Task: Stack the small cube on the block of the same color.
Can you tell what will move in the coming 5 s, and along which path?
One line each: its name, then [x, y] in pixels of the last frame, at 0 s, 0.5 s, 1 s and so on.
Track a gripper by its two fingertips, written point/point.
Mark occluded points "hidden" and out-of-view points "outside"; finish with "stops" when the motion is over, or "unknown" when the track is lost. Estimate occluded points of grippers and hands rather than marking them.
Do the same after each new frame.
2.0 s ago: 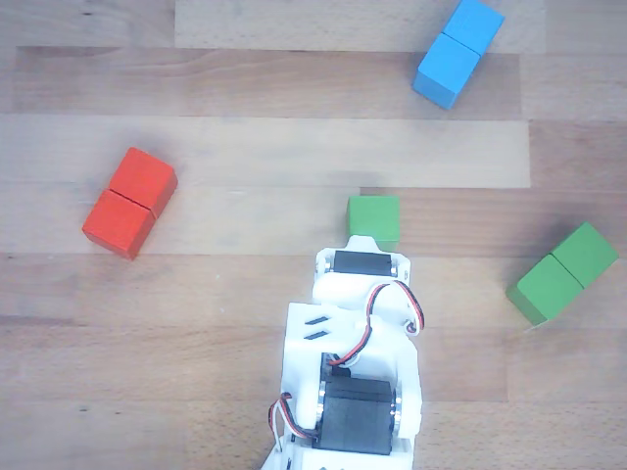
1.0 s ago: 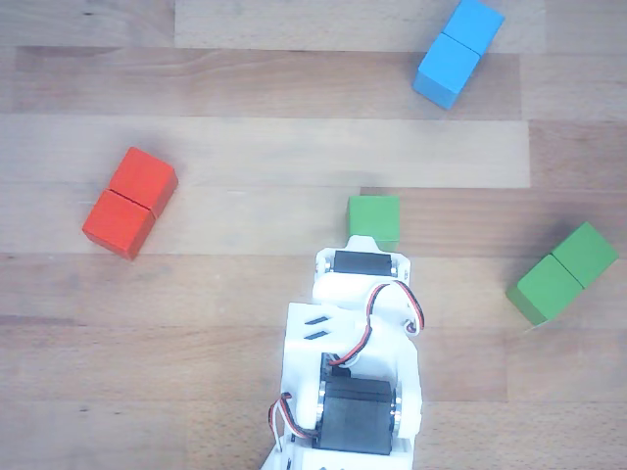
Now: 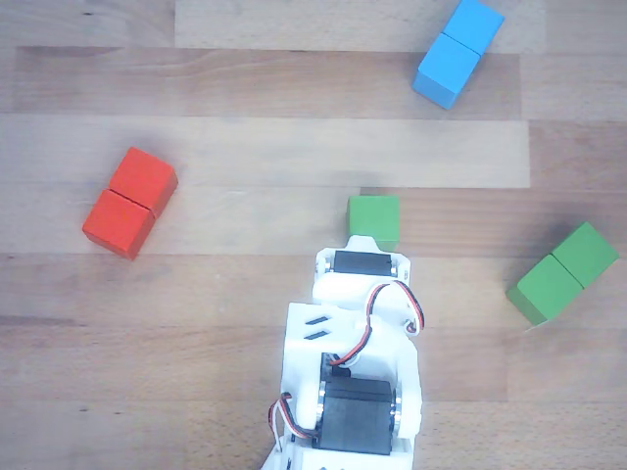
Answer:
white robot gripper: [359, 274]/[359, 282] [359, 274]/[359, 281] [359, 273]/[359, 281] [359, 272]/[359, 280] [366, 241]/[365, 249] [370, 225]/[369, 235] [372, 224]/[370, 245] [378, 197]/[374, 246] [382, 182]/[376, 250] [381, 185]/[374, 259] [381, 183]/[375, 256]

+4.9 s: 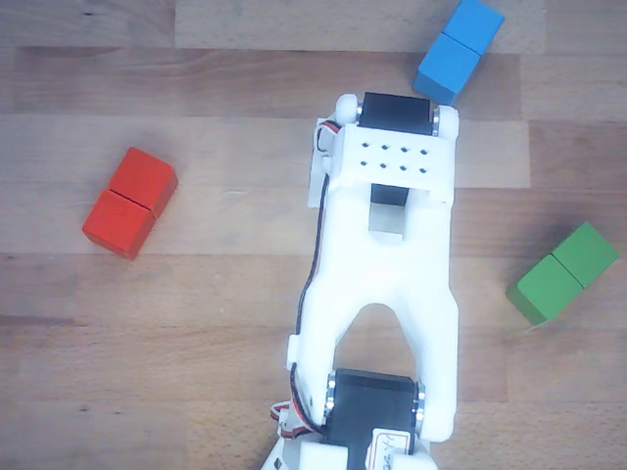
white robot gripper: [381, 184]/[375, 258] [381, 179]/[376, 250] [379, 201]/[376, 249] [380, 193]/[377, 242] [382, 186]/[378, 235] [429, 176]/[418, 225] [544, 202]/[517, 245] [591, 230]/[555, 267] [601, 234]/[563, 269] [608, 230]/[567, 267] [612, 214]/[563, 262]

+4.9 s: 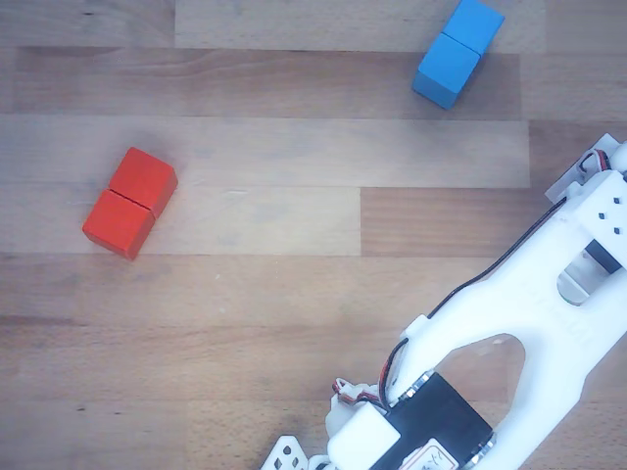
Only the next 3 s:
white robot gripper: [617, 220]/[567, 267] [592, 188]/[548, 242] [497, 138]/[471, 202] [369, 128]/[365, 186] [353, 232]/[352, 249] [351, 265]/[351, 273] [350, 273]/[350, 281]

